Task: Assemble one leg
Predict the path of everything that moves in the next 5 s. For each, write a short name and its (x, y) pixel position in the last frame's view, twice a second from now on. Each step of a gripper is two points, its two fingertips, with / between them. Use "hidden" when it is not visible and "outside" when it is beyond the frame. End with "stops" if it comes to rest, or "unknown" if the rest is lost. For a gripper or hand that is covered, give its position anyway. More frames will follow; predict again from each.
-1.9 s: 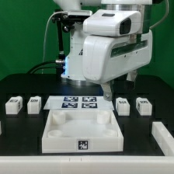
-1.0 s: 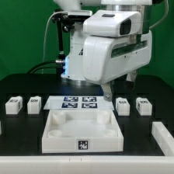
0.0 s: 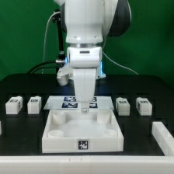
white square tabletop: (82, 131) (82, 131) (80, 131) (79, 131) (89, 136) (108, 142) (120, 142) (123, 142) stops
gripper: (86, 111)/(85, 102) (83, 119)/(84, 111) (83, 116)/(83, 115) (83, 116)/(83, 115) (87, 119)/(87, 118) (108, 126)/(108, 125) (118, 126)/(118, 125) (118, 131)/(116, 121) (118, 133)/(115, 119) (119, 129)/(117, 116) (145, 106)/(154, 97)

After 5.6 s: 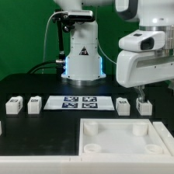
white table leg with tags: (144, 106) (144, 106) (144, 106) (144, 106) (144, 106) (145, 106) (146, 106) (147, 105) (143, 101) (129, 81) (127, 67)
gripper: (146, 102)/(168, 96) (148, 100)/(172, 98) (140, 99)/(164, 98) (137, 98)/(161, 99) (138, 100)/(162, 102) (142, 105)/(165, 107) (140, 107)/(160, 108) (145, 107)/(155, 108) (144, 107)/(155, 108) (124, 81)/(135, 80) (125, 69)/(137, 68)

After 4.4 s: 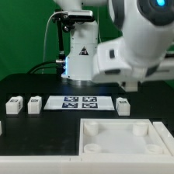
white table leg with tags: (129, 84) (130, 69) (115, 58) (116, 70) (134, 86) (151, 102) (156, 118) (156, 122) (160, 126) (161, 125) (159, 127)
gripper: (127, 88)/(138, 87) (125, 69)/(137, 69) (108, 58)/(122, 56) (105, 58)/(121, 56) (129, 77)/(146, 76) (140, 90)/(158, 88) (147, 109)/(164, 107) (147, 113)/(164, 111) (150, 116)/(166, 115) (153, 115)/(169, 114) (151, 114)/(167, 113)

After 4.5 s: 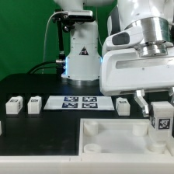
white table leg with tags: (161, 125) (159, 127) (157, 129) (156, 130) (158, 131) stops
gripper: (153, 115)/(169, 114) (151, 114)/(167, 113) (147, 119)/(163, 118) (148, 122)/(164, 121) (139, 123)/(172, 121) (138, 123)/(172, 120) (134, 111)/(169, 108) (135, 109)/(171, 105) (139, 121)/outside (145, 124)/(172, 121) (151, 122)/(168, 124)

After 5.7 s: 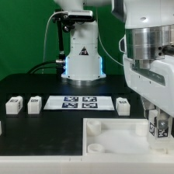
gripper: (152, 121)/(160, 126) (147, 118)/(169, 128) (142, 119)/outside (140, 124)/outside (151, 123)/(168, 124) (151, 122)/(162, 128) (153, 121)/(160, 129) (150, 121)/outside (142, 124)/outside (146, 126)/outside (151, 125)/(167, 129)

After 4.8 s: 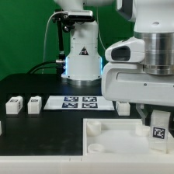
gripper: (152, 126)/(169, 127) (152, 124)/(163, 131) (156, 123)/(162, 132) (148, 121)/outside (140, 124)/outside (143, 127)/(172, 126) (150, 126)/(167, 128) (151, 124)/(158, 131) (152, 121)/(158, 134) (152, 123)/outside (143, 127)/outside

